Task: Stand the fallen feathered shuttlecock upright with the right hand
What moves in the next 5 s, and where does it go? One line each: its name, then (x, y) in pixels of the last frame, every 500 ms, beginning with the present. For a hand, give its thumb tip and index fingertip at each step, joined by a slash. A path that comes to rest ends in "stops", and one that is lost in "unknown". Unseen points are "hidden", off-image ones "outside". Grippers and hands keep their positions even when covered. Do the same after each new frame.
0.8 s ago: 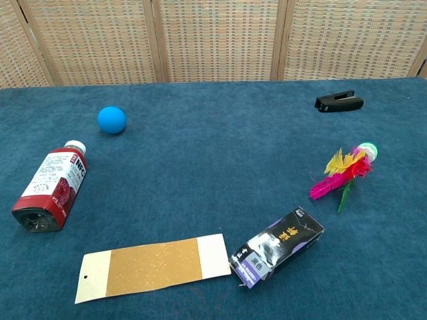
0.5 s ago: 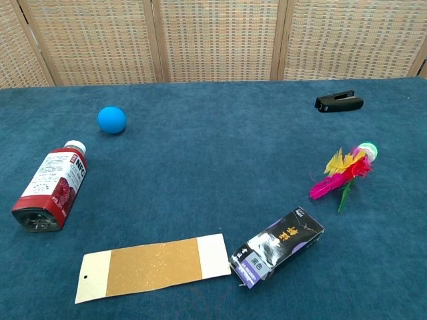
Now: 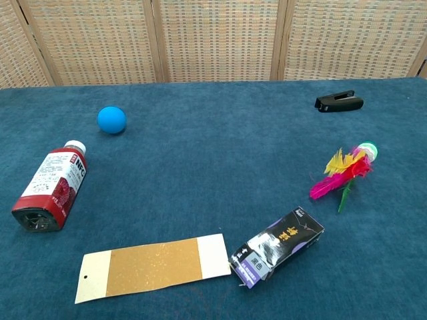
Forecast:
colorful feathered shuttlecock: (347, 169) (347, 169) (347, 169) (347, 169) (347, 169) (347, 169) (347, 169) (348, 170) (349, 170) (349, 170) (342, 139)
right robot hand: outside outside (405, 165)/(382, 111) (367, 175)/(348, 131) (344, 182)/(330, 150) (336, 179)/(326, 159) (339, 175)/(332, 160) (344, 172)/(337, 161) (345, 171)/(341, 163) (343, 171)/(340, 166) (349, 123)/(348, 117)

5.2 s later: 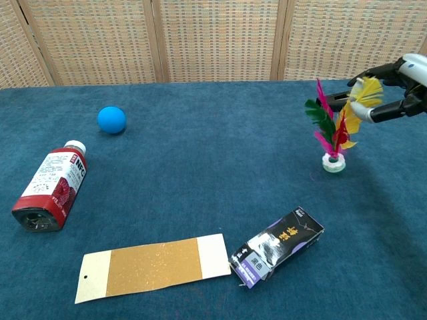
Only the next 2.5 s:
colorful feathered shuttlecock: (340, 127) (368, 123) (367, 130) (356, 127) stops
right robot hand: (352, 104)/(351, 98) (375, 96)/(374, 92) (372, 101)/(372, 96) (374, 97)/(375, 87) (389, 101)/(397, 81) (412, 103)/(426, 81)

